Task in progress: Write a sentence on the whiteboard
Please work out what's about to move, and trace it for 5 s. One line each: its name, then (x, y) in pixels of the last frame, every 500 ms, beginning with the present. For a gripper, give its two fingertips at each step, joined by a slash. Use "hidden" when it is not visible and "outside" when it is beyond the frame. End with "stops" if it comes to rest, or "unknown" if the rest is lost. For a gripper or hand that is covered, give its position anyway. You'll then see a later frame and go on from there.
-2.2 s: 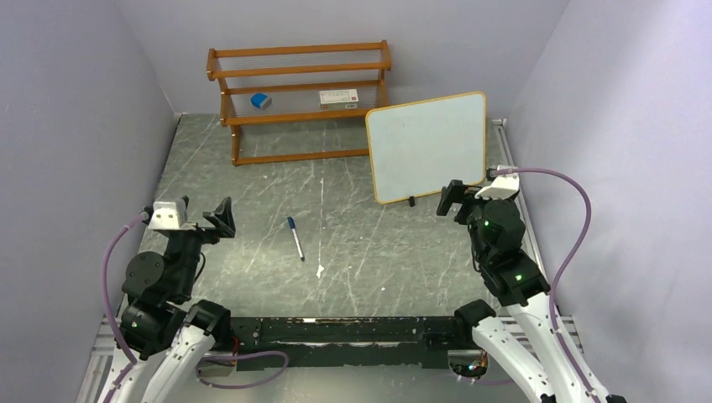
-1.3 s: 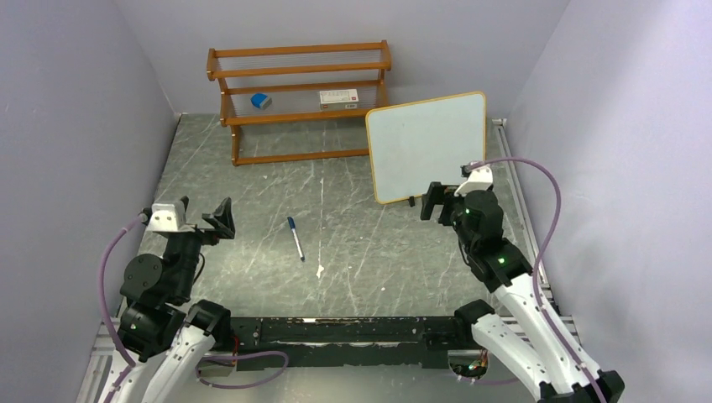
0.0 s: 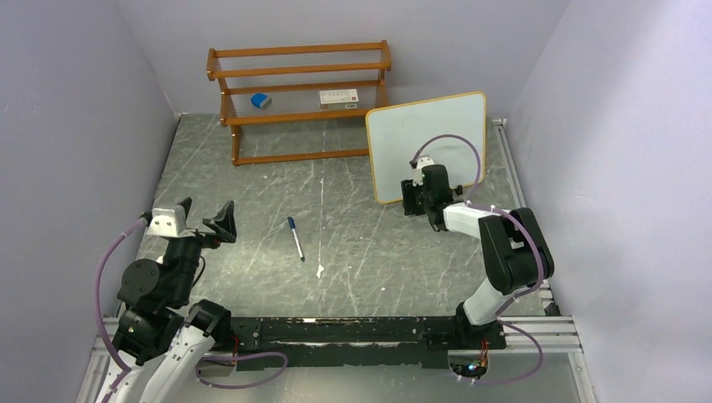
yellow-framed whiteboard: (428, 147) (416, 151) (388, 161) (368, 181) (358, 187) (355, 190) (355, 190) stops
robot's left gripper: (192, 196)/(231, 199) (192, 196)/(231, 199) (191, 196)/(230, 199) (192, 196)/(231, 199) (197, 195)/(235, 198) (206, 194)/(243, 196) (230, 203)/(263, 198) (256, 225)/(283, 218) (275, 230)/(292, 224) (278, 228)/(292, 224) (274, 231)/(282, 228)
robot's right gripper: (403, 204)/(417, 201) (397, 206)/(399, 205) (379, 222)/(381, 221) (362, 242)/(364, 241) (353, 248)/(356, 247) (348, 252)/(350, 251) (339, 243)/(356, 236) (357, 239)/(379, 231) (362, 238)/(385, 229) stops

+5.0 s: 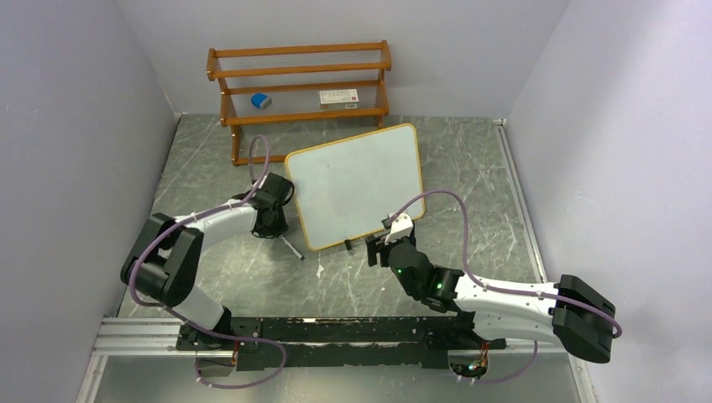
white marker pen: (288, 244) (278, 252) (270, 255) (277, 245) (281, 232) (286, 228) (289, 226) (296, 219) (314, 212) (333, 210) (333, 214)
blue marker cap: hidden hidden hidden (269, 228) (269, 214) (270, 209) (272, 208) (278, 205) (295, 202) (313, 204) (312, 208)
robot's left gripper: (272, 232)/(281, 230) (269, 237)/(273, 235) (263, 242)/(265, 241) (269, 228)/(271, 226) (267, 212)/(268, 211) (270, 209)/(271, 208) (274, 210)/(275, 208) (274, 212)/(277, 206) (257, 182)/(278, 187) (280, 184)/(298, 210) (304, 198)/(314, 223)
robot's right gripper: (366, 239)/(391, 230) (367, 238)/(391, 228) (359, 244)/(383, 229) (340, 256)/(361, 236) (306, 259)/(325, 239) (286, 246)/(305, 231) (288, 235)/(295, 229) (294, 233)/(296, 230) (326, 206)/(328, 204) (341, 217)/(343, 215) (341, 222)/(342, 221)

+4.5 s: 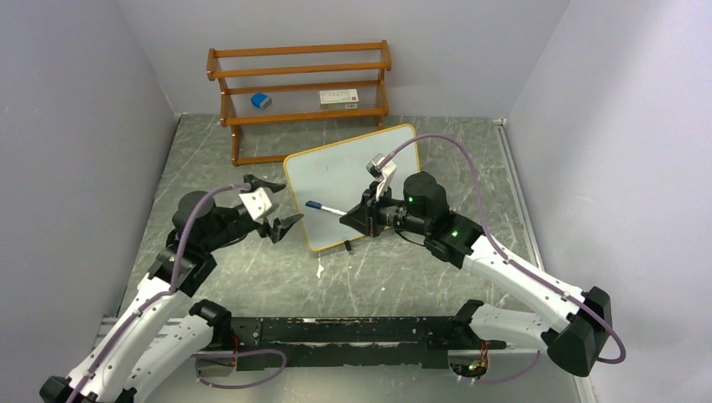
blue marker cap: (313, 205) (312, 209) (311, 210) (311, 212) (312, 215) (313, 217) (314, 219) stops
robot's left gripper: (286, 186)/(303, 214) (308, 200)/(317, 223) (318, 206)/(321, 213) (318, 209)/(319, 211) (319, 211)/(320, 213) (320, 217)/(320, 218) stops

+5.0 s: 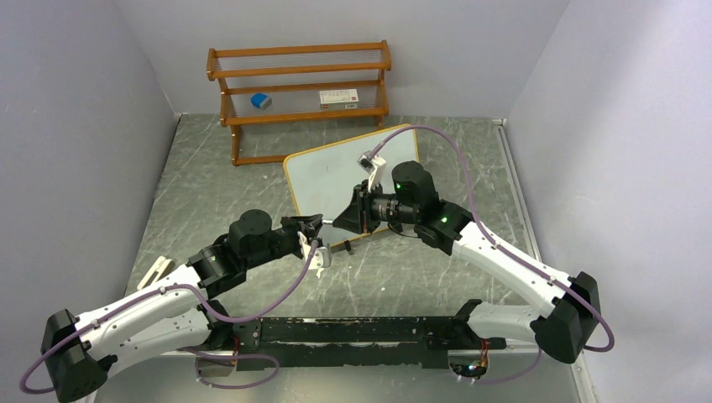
white marker pen: (330, 222) (330, 222) (330, 222) (330, 222) (331, 222) (343, 222) (354, 217) (374, 208) (392, 199) stops
robot's left gripper: (322, 218)/(323, 219) (323, 218)/(323, 220) (322, 218)/(323, 219) (322, 217)/(322, 219) (322, 218)/(322, 220) (327, 214)/(327, 215) (308, 212)/(308, 213) (331, 244)/(331, 246) (342, 277)/(342, 278) (346, 279)/(346, 285) (349, 264)/(351, 285)
robot's right gripper: (333, 223)/(336, 221) (332, 225)/(336, 222) (332, 225)/(337, 222) (332, 225)/(337, 222) (335, 224)/(336, 223) (342, 222)/(343, 221) (357, 222)/(358, 220) (386, 206)/(388, 205) (401, 199)/(403, 199) stops

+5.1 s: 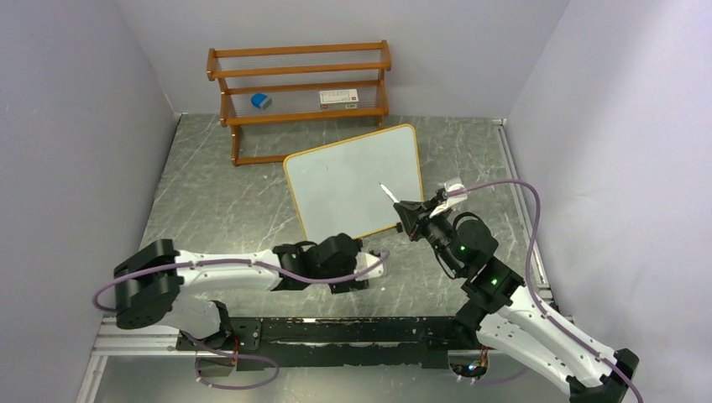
white marker pen: (394, 200) (391, 202) (388, 204) (384, 203) (382, 202) (380, 203) (372, 208) (352, 212) (337, 206) hidden hidden
robot's left gripper: (350, 254)/(353, 278) (335, 210)/(351, 236) (292, 169)/(318, 180) (262, 166)/(281, 169) (269, 157)/(285, 165) (291, 162)/(297, 167) (302, 165)/(302, 165) (300, 173)/(300, 173) stops
robot's right gripper: (397, 202)/(400, 201) (392, 203)/(395, 202) (388, 204)/(391, 203) (383, 203)/(386, 201) (384, 202)/(386, 201) (382, 204)/(384, 202) (374, 208)/(376, 207) (352, 213)/(354, 211) (331, 203)/(333, 202) (319, 205)/(322, 203) (312, 201)/(315, 199)

